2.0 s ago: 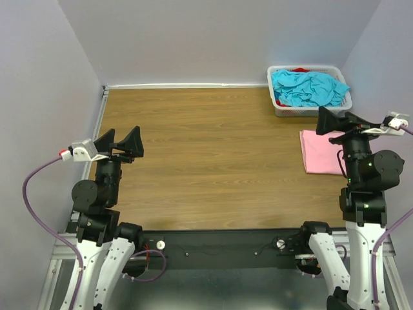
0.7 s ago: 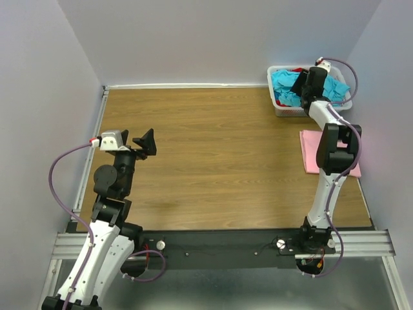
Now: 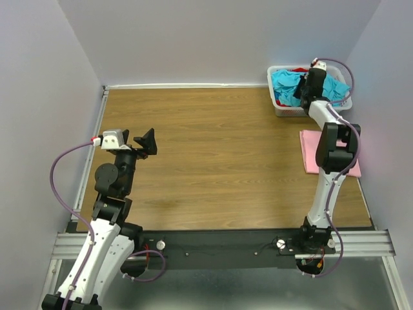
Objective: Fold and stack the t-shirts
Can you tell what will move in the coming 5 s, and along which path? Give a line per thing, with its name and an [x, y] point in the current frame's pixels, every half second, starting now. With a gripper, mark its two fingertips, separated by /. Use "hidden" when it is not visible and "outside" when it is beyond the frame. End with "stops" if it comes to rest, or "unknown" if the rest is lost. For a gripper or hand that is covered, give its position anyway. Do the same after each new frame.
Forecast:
turquoise t-shirt: [308, 88] [292, 81] [213, 164] [197, 171] [197, 170] [198, 164] [201, 152] [201, 152] [203, 155] stops
robot's left gripper: [129, 129]/[152, 128] [123, 129]/[147, 129] [127, 131]/[150, 131] [142, 146]/[161, 140] [147, 164]/[162, 154] [155, 137]/[168, 130] [164, 123]/[164, 123] [153, 129]/[154, 128] [113, 137]/[135, 128] [120, 136]/[141, 129] [133, 139]/[148, 133]
robot's right gripper: [297, 90]/[297, 90] [264, 54]/[264, 54] [188, 133]/[202, 126] [223, 156]/[238, 152] [230, 166]/[244, 163] [235, 168]/[249, 167] [234, 159]/[245, 159] [237, 159]/[248, 159] [244, 172]/[257, 173] [250, 174]/[264, 176] [240, 157]/[252, 158]

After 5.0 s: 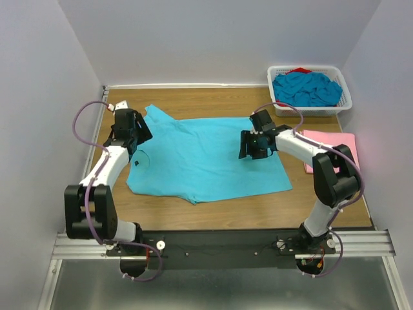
robot's left gripper: [133, 139]/[148, 133] [140, 161]/[152, 155] [131, 168]/[142, 159] [127, 123]/[138, 117] [132, 116]/[142, 111] [138, 116]/[143, 114] [144, 104]/[144, 104] [118, 100]/[131, 95] [146, 124]/[155, 121] [146, 151]/[154, 149] [137, 166]/[144, 161]
robot's right gripper: [240, 157]/[252, 158] [247, 175]/[260, 176] [250, 183]/[263, 185] [243, 171]/[255, 172] [241, 173]/[252, 174] [240, 175]/[252, 176] [240, 175]/[251, 176] [240, 174]/[252, 175] [237, 163]/[249, 164] [238, 164]/[250, 165] [248, 173]/[260, 176]

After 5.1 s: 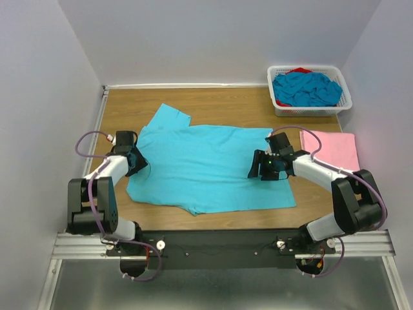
turquoise t-shirt: [206, 166] [208, 172] [208, 172] [208, 172] [207, 173] [207, 172] [206, 173] stops
robot's left gripper: [137, 170]/[144, 166] [126, 155]/[136, 148] [147, 145]/[157, 141] [146, 158]/[156, 155] [143, 160]/[153, 157] [142, 161]/[152, 158] [141, 161]/[151, 158] [141, 162]/[151, 159] [141, 162]/[151, 159] [140, 162]/[150, 159] [138, 158]/[149, 155]
robot's right gripper: [249, 176]/[261, 179] [253, 167]/[265, 169] [256, 140]/[267, 142] [267, 131]/[279, 135] [264, 135]/[271, 137] [269, 126]/[269, 126] [271, 132]/[279, 135] [263, 130]/[271, 132] [263, 130]/[269, 131] [262, 131]/[262, 131] [246, 170]/[252, 169]

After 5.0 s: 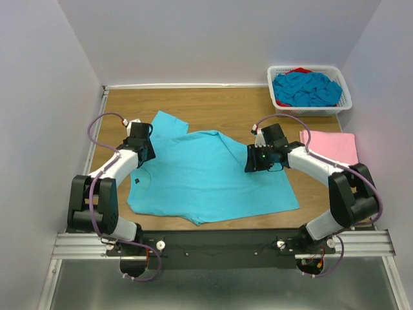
robot's left gripper: [138, 158]/[149, 155] [136, 149]/[147, 146] [138, 151]/[149, 147] [138, 151]/[149, 148] [138, 151]/[149, 148] [138, 151]/[149, 148] [138, 151]/[149, 148] [138, 152]/[149, 149] [138, 153]/[149, 150] [137, 145]/[148, 141] [147, 128]/[155, 125]
robot's right gripper: [246, 170]/[252, 169] [256, 158]/[261, 159] [254, 163]/[258, 164] [254, 162]/[259, 163] [256, 159]/[261, 160] [256, 162]/[258, 162] [257, 162]/[257, 162] [268, 128]/[268, 128] [271, 117]/[271, 117] [267, 113]/[272, 113] [251, 129]/[258, 129]

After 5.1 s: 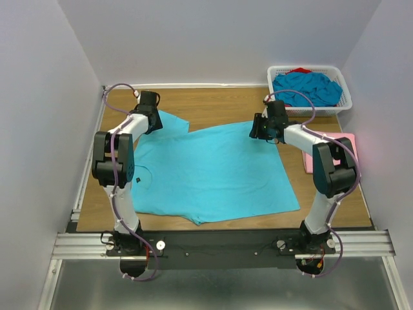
turquoise t-shirt: [208, 170] [208, 170] [208, 169] [208, 169] [208, 169] [208, 168] [208, 162] [206, 145] stops
robot's left gripper: [149, 130]/[156, 127] [146, 130]/[153, 128] [142, 128]/[151, 125] [129, 123]/[140, 118] [130, 158]/[141, 154] [135, 166]/[146, 161] [139, 145]/[149, 141] [127, 117]/[139, 111] [118, 150]/[135, 141] stops
robot's right gripper: [250, 135]/[258, 136] [251, 141]/[259, 142] [254, 141]/[261, 142] [257, 139]/[263, 140] [258, 144]/[264, 145] [263, 162]/[270, 164] [258, 147]/[265, 149] [228, 144]/[235, 142] [184, 189]/[186, 183] [183, 189]/[185, 184] [184, 185]/[186, 182]

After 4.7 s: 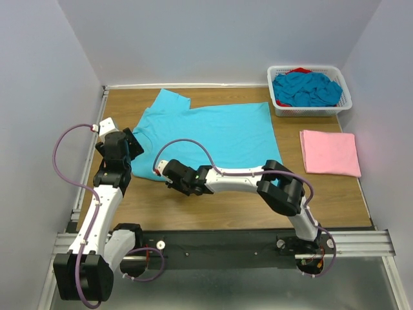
turquoise t-shirt: [206, 145] [206, 144] [207, 142] [210, 140] [210, 140] [210, 140] [212, 137] [214, 134] stops
robot's left gripper: [118, 151]/[135, 143] [118, 151]/[135, 143] [119, 151]/[135, 142] [122, 152]/[139, 144] [151, 170]/[166, 162] [160, 176]/[171, 170] [165, 165]/[165, 165] [149, 133]/[149, 133] [156, 124]/[156, 124] [143, 119]/[156, 114] [130, 136]/[143, 130]
robot's right gripper: [183, 188]/[185, 183] [185, 183]/[185, 183] [182, 166]/[182, 166] [201, 148]/[201, 148] [210, 150]/[216, 147] [228, 171]/[234, 168] [249, 174]/[256, 174] [260, 166]/[268, 166] [219, 154]/[224, 151] [191, 160]/[198, 159] [185, 166]/[192, 167]

